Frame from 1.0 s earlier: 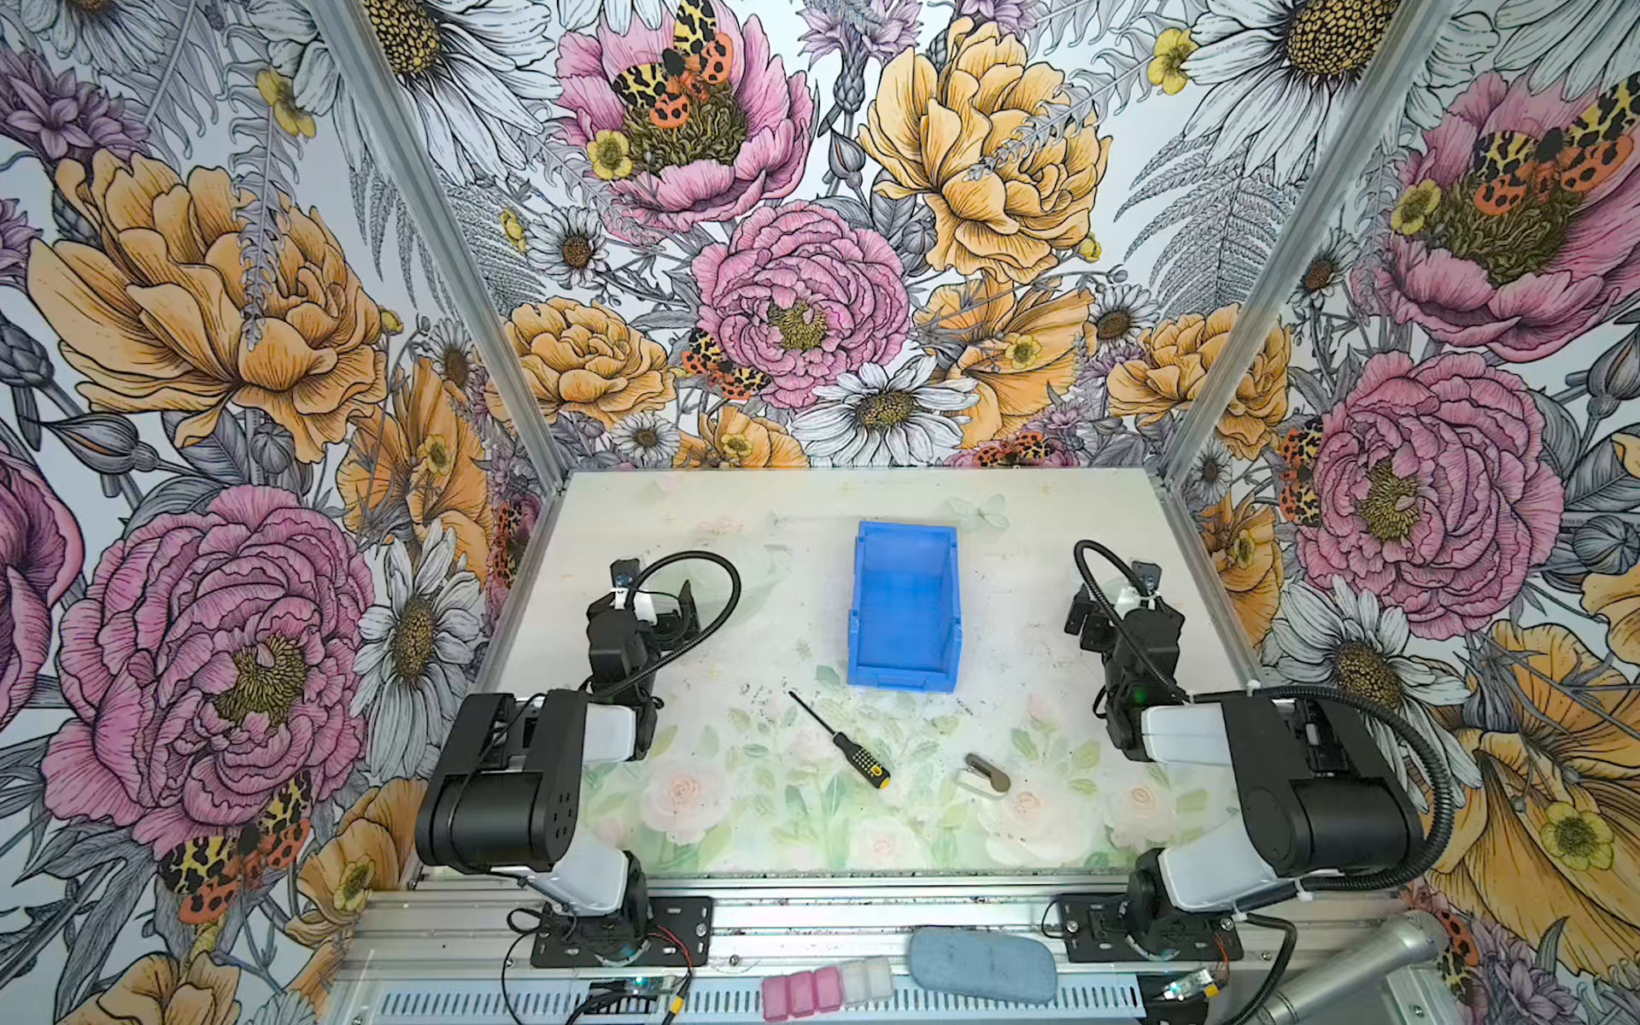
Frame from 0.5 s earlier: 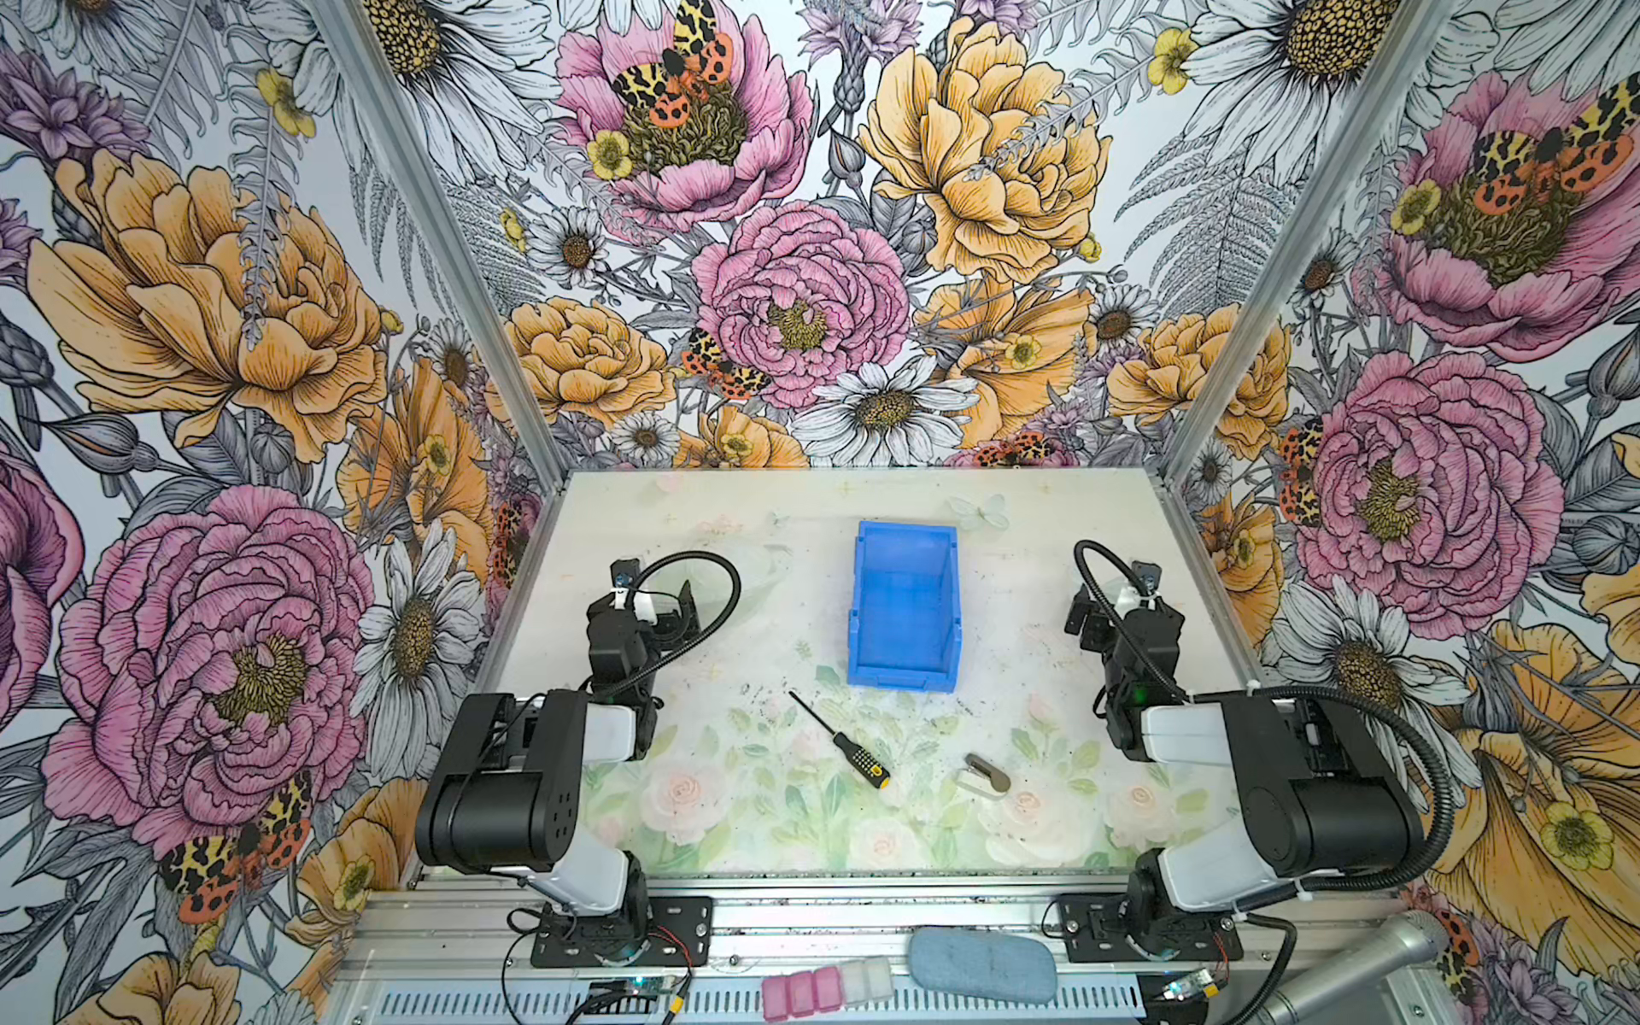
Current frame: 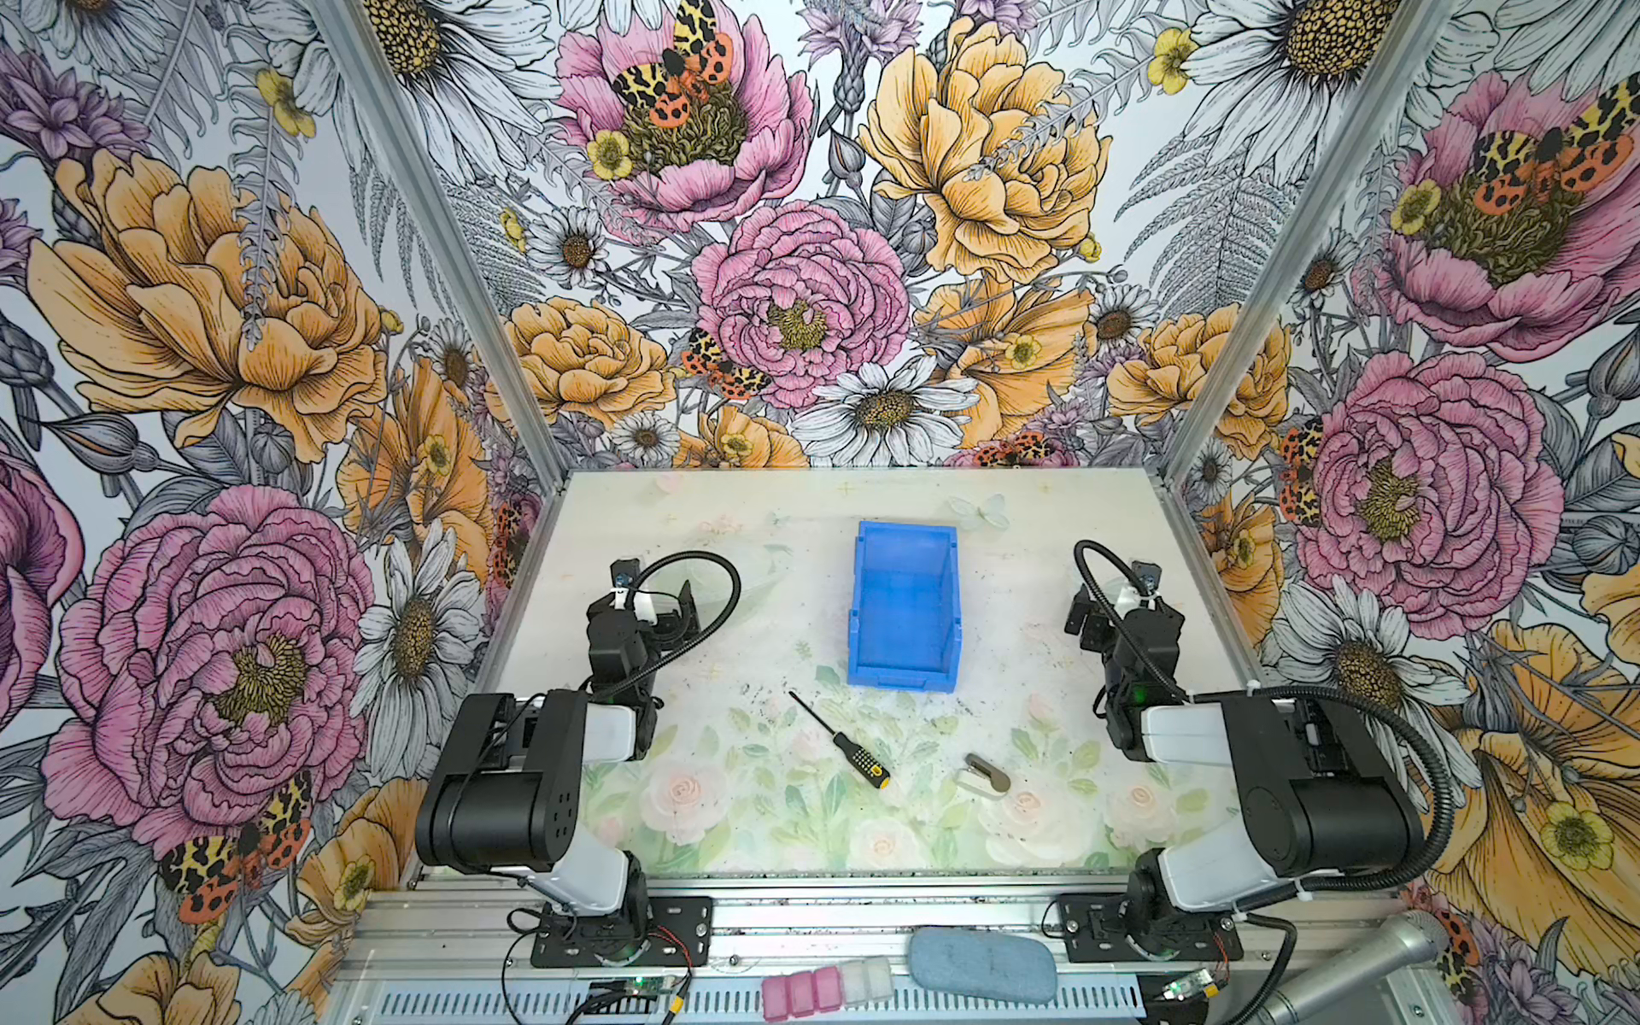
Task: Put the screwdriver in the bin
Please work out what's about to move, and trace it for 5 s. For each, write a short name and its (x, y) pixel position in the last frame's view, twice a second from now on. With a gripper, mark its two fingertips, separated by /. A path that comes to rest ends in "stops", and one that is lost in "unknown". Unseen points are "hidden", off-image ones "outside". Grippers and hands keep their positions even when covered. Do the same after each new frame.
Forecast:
left gripper: (630, 587)/(687, 584) (630, 587)/(687, 584) (620, 589)/(679, 584) (641, 571)/(692, 569) (669, 566)/(712, 571) (739, 598)/(783, 610) (745, 651)/(793, 662) (746, 674)/(795, 687) (740, 682)/(789, 694) stops
right gripper: (1074, 607)/(1120, 600) (1074, 607)/(1120, 600) (1074, 607)/(1120, 600) (1069, 587)/(1110, 582) (1046, 608)/(1074, 592) (937, 693)/(958, 667) (871, 747)/(896, 717) (848, 780)/(876, 743) (850, 786)/(873, 750) (856, 775)/(871, 755) (859, 762)/(874, 747)

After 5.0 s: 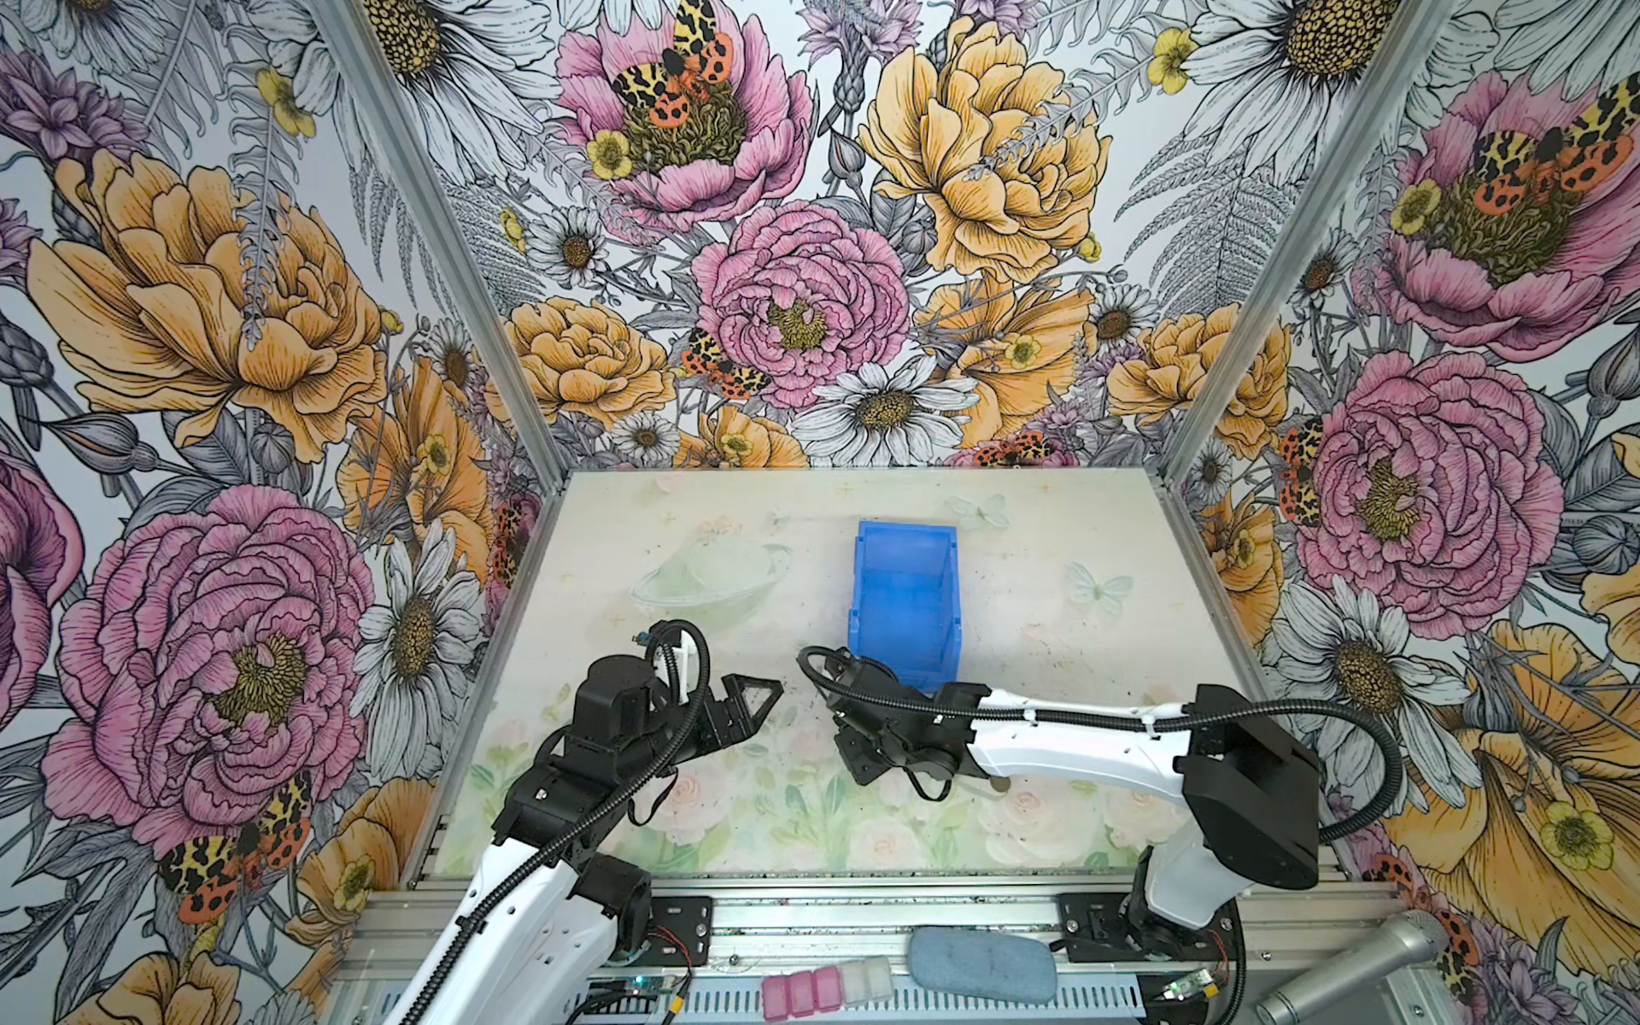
left gripper: (730, 676)/(782, 687) (758, 660)/(808, 673) (786, 653)/(833, 668) (797, 657)/(844, 674) (799, 659)/(846, 675) (792, 657)/(837, 675) (756, 639)/(792, 652) (663, 620)/(708, 621) (624, 598)/(681, 591) stops
right gripper: (856, 766)/(871, 751) (896, 699)/(911, 688) (919, 649)/(936, 642) (906, 639)/(924, 633) (901, 641)/(921, 635) (898, 637)/(928, 629) (904, 616)/(940, 609) (961, 620)/(996, 603) (1106, 638)/(1150, 626) (1081, 636)/(1128, 628) (1066, 620)/(1115, 610)

